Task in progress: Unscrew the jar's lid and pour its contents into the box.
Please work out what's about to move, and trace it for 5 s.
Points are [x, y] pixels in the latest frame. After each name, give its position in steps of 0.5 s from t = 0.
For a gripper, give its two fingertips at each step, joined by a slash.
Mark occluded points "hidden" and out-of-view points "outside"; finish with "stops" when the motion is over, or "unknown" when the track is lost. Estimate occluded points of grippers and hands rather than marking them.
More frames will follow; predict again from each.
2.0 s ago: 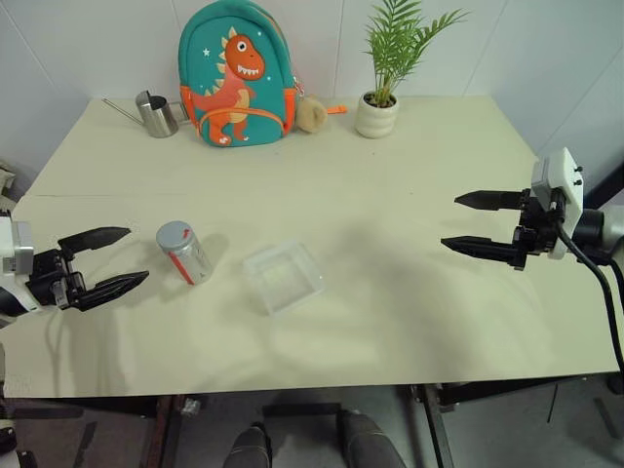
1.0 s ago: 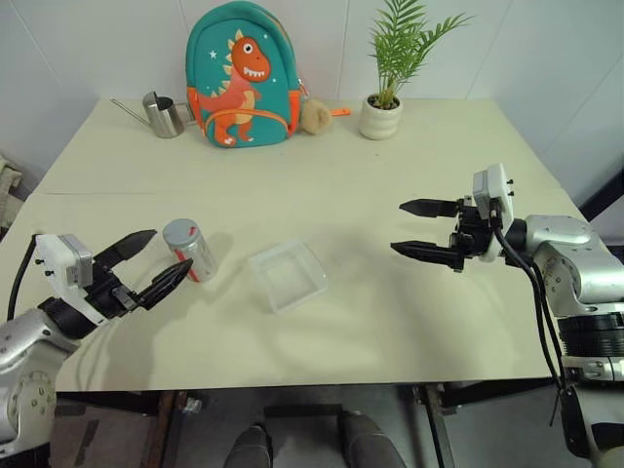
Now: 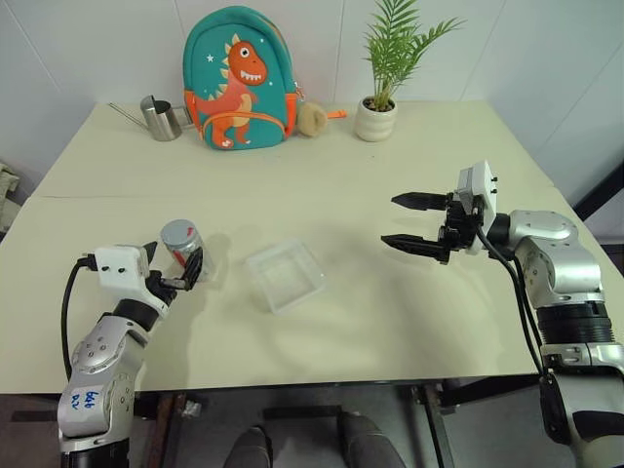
silver jar with red stripe: [189, 254] [191, 254] [198, 249] [226, 224] [261, 225] [274, 233] [275, 232] [278, 232] [278, 232] [282, 238] [286, 254]
gray lid with red arrow: [178, 234] [180, 234] [188, 228] [217, 199] [255, 200] [269, 207] [271, 207] [274, 208] [273, 207] [278, 214] [282, 230]
left gripper: [157, 241]/[202, 247] [169, 237]/[214, 240] [183, 229]/[216, 234] [220, 200]/[249, 214] [262, 203]/[282, 224] [278, 211]/[293, 234] [279, 210]/[295, 233] [281, 210]/[297, 234] [281, 210]/[297, 234] [285, 216]/[300, 242] [292, 232]/[303, 265]
right gripper: [391, 200]/[380, 238] [390, 201]/[379, 240] [386, 195]/[372, 234] [358, 171]/[330, 208] [333, 155]/[293, 180] [301, 168]/[259, 196] [289, 179]/[250, 212] [282, 186]/[245, 221] [275, 186]/[249, 213] [276, 192]/[254, 220] [270, 208]/[258, 245]

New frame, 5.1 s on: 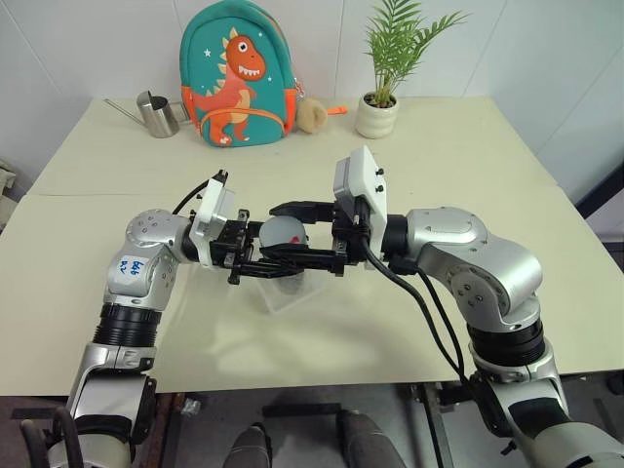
silver jar with red stripe: [287, 257] [285, 256] [283, 254] [285, 251] stops
gray lid with red arrow: [283, 233] [281, 232] [280, 230] [281, 226] stops
left gripper: [293, 235]/[303, 270] [292, 233]/[301, 269] [291, 231]/[299, 267] [292, 227]/[300, 263] [291, 223]/[301, 259] stops
right gripper: [269, 212]/[259, 251] [263, 204]/[251, 252] [255, 195]/[241, 254] [252, 192]/[236, 244] [260, 189]/[244, 240] [294, 189]/[276, 240] [305, 187]/[286, 238] [263, 181]/[242, 230] [263, 187]/[242, 232] [268, 189]/[248, 235] [282, 195]/[261, 241]

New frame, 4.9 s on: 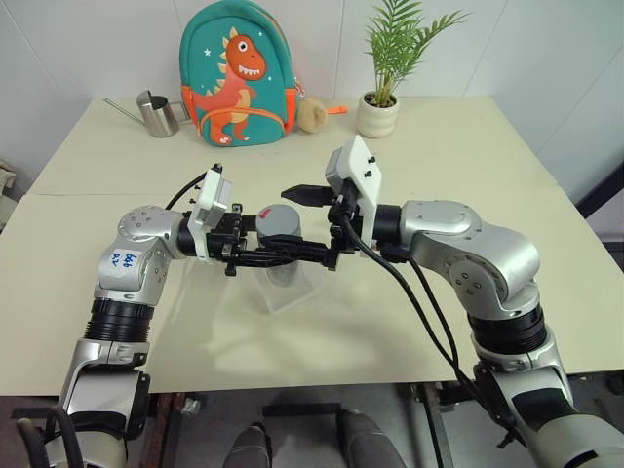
right gripper: [281, 194]/[259, 240] [289, 198]/[269, 245] [298, 202]/[278, 250] [292, 197]/[272, 246] [276, 189]/[256, 236] [269, 183]/[249, 231] [281, 189]/[259, 234] [289, 190]/[268, 236] [295, 193]/[274, 241] [299, 200]/[281, 250] [292, 196]/[273, 245]

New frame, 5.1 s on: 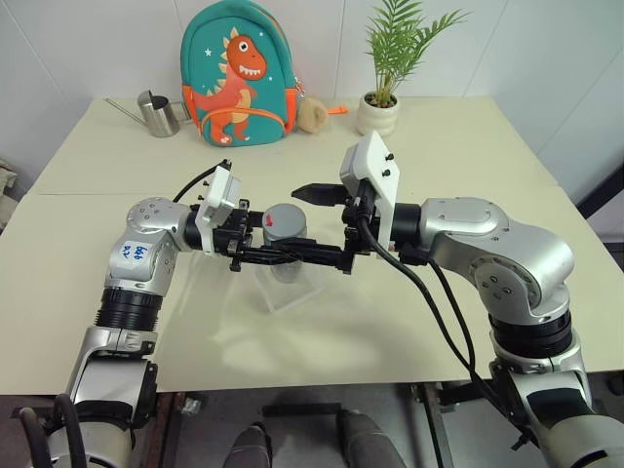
gray lid with red arrow: [285, 221] [285, 221] [285, 221] [286, 221] [287, 221] [286, 221] [285, 217] [285, 214] [284, 209] stops
left gripper: [293, 221]/[304, 255] [293, 221]/[304, 255] [294, 221]/[305, 255] [296, 221]/[306, 255] [296, 221]/[307, 255] [296, 221]/[307, 255] [294, 217]/[305, 252] [294, 214]/[306, 248] [293, 210]/[306, 244] stops
right gripper: [291, 194]/[271, 243] [286, 196]/[269, 238] [282, 198]/[266, 241] [279, 199]/[263, 243] [280, 198]/[265, 237] [278, 199]/[267, 234] [276, 196]/[265, 232] [276, 192]/[267, 228] [274, 188]/[266, 225] stops

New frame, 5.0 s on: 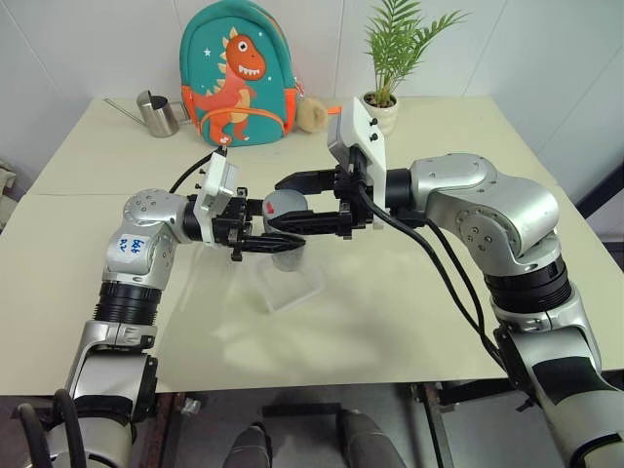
silver jar with red stripe: [287, 233] [283, 261] [279, 214] [241, 172] [233, 160] [245, 168] [280, 178] [262, 178] [244, 178] [231, 184] [228, 201]
gray lid with red arrow: [285, 207] [323, 113] [402, 132] [418, 250] [404, 270] [406, 271] stops
left gripper: [294, 208]/[306, 242] [293, 242]/[300, 272] [288, 190]/[299, 220] [246, 147]/[264, 174] [240, 135]/[257, 165] [259, 147]/[268, 180] [294, 173]/[306, 189] [266, 168]/[285, 181] [238, 164]/[264, 174] [218, 166]/[250, 176] [214, 182]/[246, 198]
right gripper: [275, 186]/[267, 222] [312, 88]/[299, 130] [401, 114]/[377, 140] [418, 238]/[398, 250] [411, 255]/[387, 272] [415, 251]/[398, 287] [409, 254]/[398, 293] [403, 249]/[393, 287] [397, 243]/[389, 280] [391, 237]/[385, 275] [391, 233]/[386, 272]

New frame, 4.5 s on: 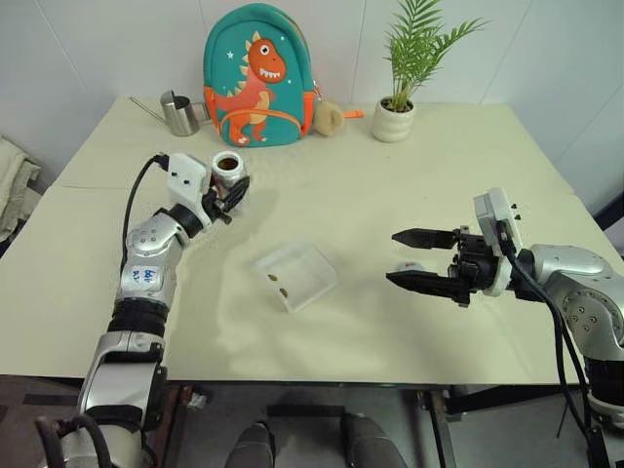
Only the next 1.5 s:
silver jar with red stripe: [231, 184] [228, 201] [225, 217] [222, 230]
left gripper: [218, 166]/[250, 176] [214, 182]/[246, 198] [210, 198]/[242, 219] [202, 218]/[236, 244]

